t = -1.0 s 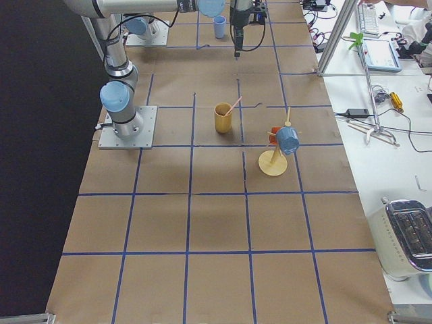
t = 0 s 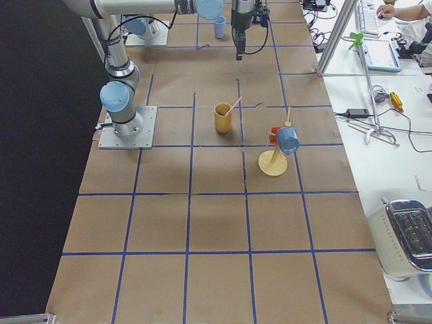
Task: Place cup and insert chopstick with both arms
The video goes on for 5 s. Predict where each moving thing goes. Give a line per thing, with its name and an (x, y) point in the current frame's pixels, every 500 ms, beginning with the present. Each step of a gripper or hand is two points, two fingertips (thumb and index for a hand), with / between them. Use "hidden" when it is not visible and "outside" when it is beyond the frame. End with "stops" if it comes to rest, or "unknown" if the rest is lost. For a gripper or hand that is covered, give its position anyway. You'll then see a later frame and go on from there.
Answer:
light blue cup: (219, 27) (219, 27) (219, 27) (220, 27) (220, 27) (225, 35) (230, 44) (234, 56) (235, 62) stops
pink chopstick: (229, 111) (229, 111) (229, 111) (229, 111) (229, 111) (232, 99) (235, 85) (235, 80) (234, 79) (235, 77) (242, 68)
right gripper: (239, 61)/(239, 58) (240, 80)/(240, 77) (240, 99)/(240, 95) (241, 105)/(241, 102) (241, 102)/(241, 100) (246, 88)/(246, 87) (251, 72)/(251, 71) (253, 68)/(253, 67) (253, 67)/(253, 66) (253, 66)/(253, 65) (259, 56)/(259, 55)
left gripper: outside outside (220, 26)/(220, 22) (220, 25)/(220, 22) (221, 25)/(221, 22) (225, 34)/(225, 30) (231, 44)/(231, 40) (235, 55)/(235, 51) (236, 62)/(236, 57) (239, 59)/(239, 55) outside

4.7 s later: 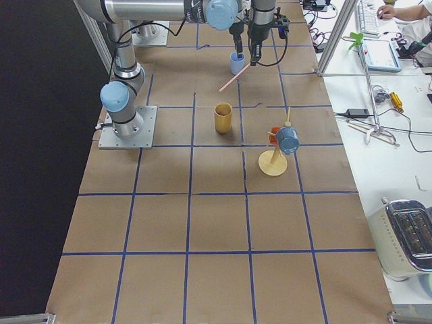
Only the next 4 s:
pink chopstick: (236, 77) (246, 63) (256, 48) (254, 43) (249, 47) (247, 49) (246, 51) stops
right gripper: (253, 65)/(253, 64) (262, 51)/(262, 49) (271, 36)/(271, 35) (270, 30)/(270, 28) (264, 35)/(264, 34) (257, 41)/(257, 40) (251, 47)/(251, 45) (245, 53)/(245, 51) (239, 55)/(239, 52)
human hand: (381, 17)/(377, 15) (381, 12)/(377, 9) (381, 7)/(377, 4) outside outside outside outside outside outside

